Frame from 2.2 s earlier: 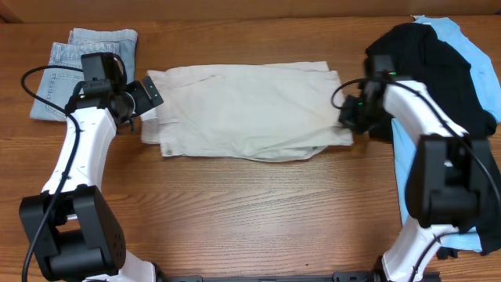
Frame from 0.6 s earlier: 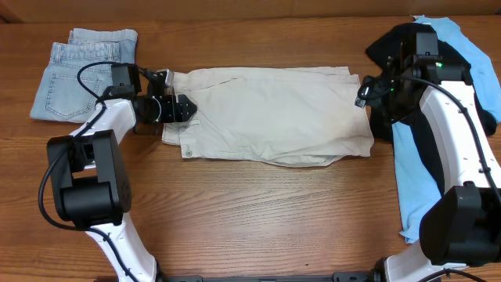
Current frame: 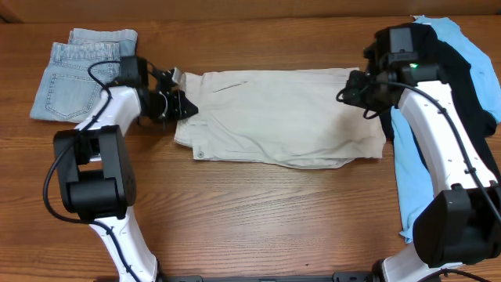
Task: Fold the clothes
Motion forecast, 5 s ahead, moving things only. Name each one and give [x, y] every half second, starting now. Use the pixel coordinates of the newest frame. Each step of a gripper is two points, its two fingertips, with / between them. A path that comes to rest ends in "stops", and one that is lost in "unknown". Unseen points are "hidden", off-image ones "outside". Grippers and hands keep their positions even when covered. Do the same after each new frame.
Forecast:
beige shorts: [280, 118] [231, 106] [243, 103] [252, 105] [259, 110] [266, 114] [227, 109] [213, 104] [218, 101] [221, 101] [225, 101]
robot's left gripper: [193, 110]/[194, 109] [161, 69]/[162, 69] [193, 59]/[195, 59] [261, 68]/[264, 68] [262, 67]/[265, 68] [211, 69]/[214, 70] [148, 63]/[151, 64] [168, 53]/[171, 54] [172, 52]/[176, 53] [180, 50]/[183, 50] [224, 61]/[227, 62]
robot's right gripper: [342, 97]/[356, 100] [331, 99]/[331, 99] [306, 109]/[306, 109] [311, 108]/[311, 108] [311, 112]/[311, 112] [310, 116]/[310, 116] [309, 117]/[309, 117] [292, 109]/[292, 109] [281, 114]/[281, 114] stops

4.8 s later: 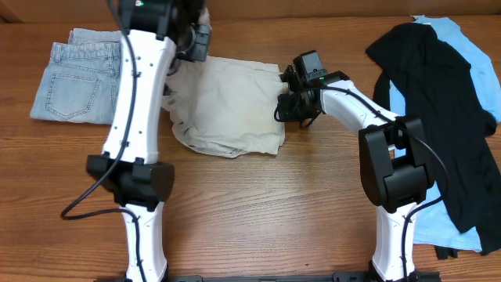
beige shorts: [224, 100] [228, 102] [232, 104] [233, 105] [233, 105] [234, 104] [234, 103] [222, 95] [199, 76] [179, 62] [136, 51]
robot's left gripper: [193, 50]/[196, 51] [256, 82]/[274, 87] [248, 78]/[282, 87] [256, 102]/[280, 125] [265, 112]/[290, 135] [269, 119]/[282, 131] [272, 121]/[274, 123] [254, 92]/[256, 93] [216, 57]/[218, 58] [167, 41]/[169, 41] [112, 30]/[114, 31]
robot's right gripper: [281, 116]/[281, 116] [283, 116]/[283, 116] [301, 109]/[306, 110] [336, 85]/[357, 93] [338, 88]/[359, 96] [338, 90]/[360, 98] [338, 91]/[360, 100] stops

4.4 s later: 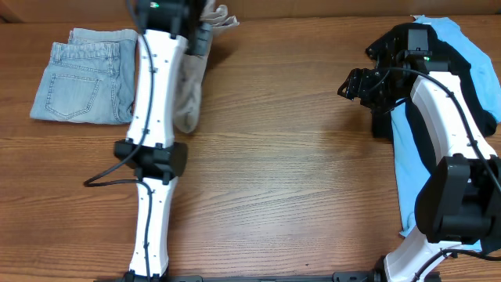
beige shorts: [188, 64] [145, 53] [102, 42] [59, 31] [32, 33] [51, 49] [83, 64] [91, 66] stops
robot's left gripper: [181, 43]/[183, 43] [118, 31]/[120, 32] [104, 4]/[106, 4] outside outside [29, 29]/[32, 29] [101, 46]/[133, 54] [88, 48]/[127, 48] [56, 75]/[93, 69] [72, 93]/[106, 87] [1, 37]/[53, 27]
robot's right gripper: [338, 94]/[360, 102] [338, 94]/[360, 103] [338, 95]/[360, 103] [338, 96]/[360, 105] [338, 97]/[360, 106] [338, 98]/[360, 106] [338, 98]/[360, 106] [338, 97]/[360, 106] [338, 97]/[360, 106] [339, 95]/[365, 105] [377, 39]/[425, 48]

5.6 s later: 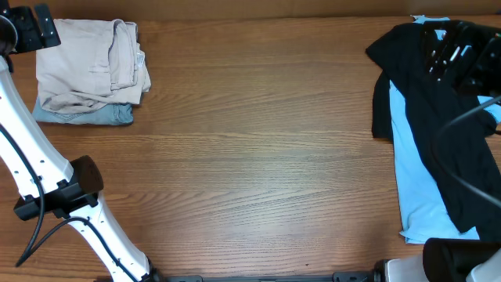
robot's left gripper: [1, 38]/[53, 28] [1, 38]/[53, 28] [1, 38]/[53, 28] [1, 38]/[53, 28] [1, 38]/[53, 28] [1, 38]/[53, 28] [6, 37]/[58, 27] [75, 91]/[126, 88] [104, 199]/[153, 195] [103, 163]/[153, 161] [122, 159]/[168, 160]
robot's right gripper: [410, 42]/[470, 47] [419, 48]/[481, 56] [389, 129]/[440, 131] [364, 158]/[407, 157] [362, 160]/[403, 159] stops

